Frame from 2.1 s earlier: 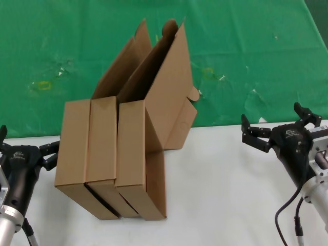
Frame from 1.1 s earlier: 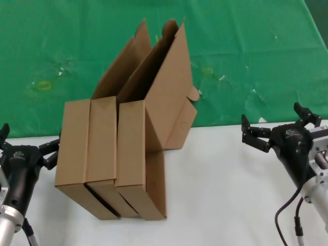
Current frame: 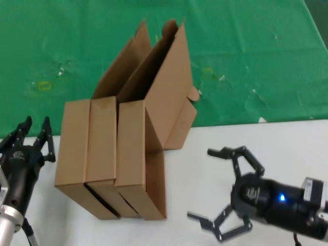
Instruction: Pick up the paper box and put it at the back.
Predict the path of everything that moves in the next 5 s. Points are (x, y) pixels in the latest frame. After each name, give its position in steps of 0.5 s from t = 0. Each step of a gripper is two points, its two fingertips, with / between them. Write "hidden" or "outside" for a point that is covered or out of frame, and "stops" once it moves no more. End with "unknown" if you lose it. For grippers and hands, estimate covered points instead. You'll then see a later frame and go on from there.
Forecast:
brown cardboard box with open lid: (153, 129) (153, 129) (153, 129) (153, 129) (153, 129) (153, 129) (155, 130) (193, 104) (261, 53) (285, 32) (285, 34)
robot's left gripper: (23, 121)/(44, 121) (31, 120)/(37, 120) stops
robot's right gripper: (189, 211)/(209, 151) (165, 243)/(175, 178) (145, 228)/(157, 168) (145, 218)/(158, 164) (144, 219)/(153, 175) (142, 213)/(146, 189) (143, 210)/(144, 203) (162, 196)/(162, 192) (243, 119)/(244, 115) (283, 98)/(283, 94) (287, 89)/(286, 86)

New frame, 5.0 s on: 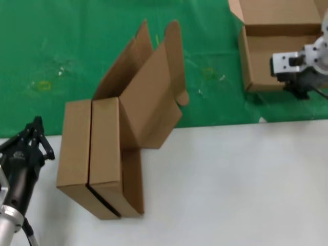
brown cardboard box with open lid: (285, 34) (274, 31) (274, 30) (271, 42) (265, 55) stops
robot's left gripper: (32, 120)/(36, 120) (32, 120)/(36, 120) (32, 120)/(36, 120) (32, 120)/(36, 120) (32, 120)/(36, 120) (32, 120)/(36, 120) (30, 120)/(37, 120) (22, 122)/(45, 121) (11, 125)/(54, 124) (2, 128)/(59, 127) (1, 129)/(60, 127)
robot's right gripper: (287, 89)/(286, 86) (277, 84)/(277, 81) (278, 84)/(278, 81) (279, 86)/(278, 82) (279, 90)/(278, 78) (281, 96)/(278, 70) (283, 101)/(279, 63) (285, 103)/(279, 60) (250, 113)/(248, 71) (203, 125)/(212, 84) (183, 127)/(206, 89)

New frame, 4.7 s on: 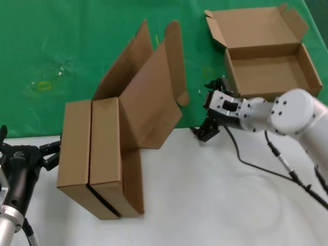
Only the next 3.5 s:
robot's right gripper: (192, 127)/(206, 87) (183, 125)/(211, 91) (203, 120)/(244, 96) (241, 119)/(291, 107) (244, 119)/(295, 108) stops

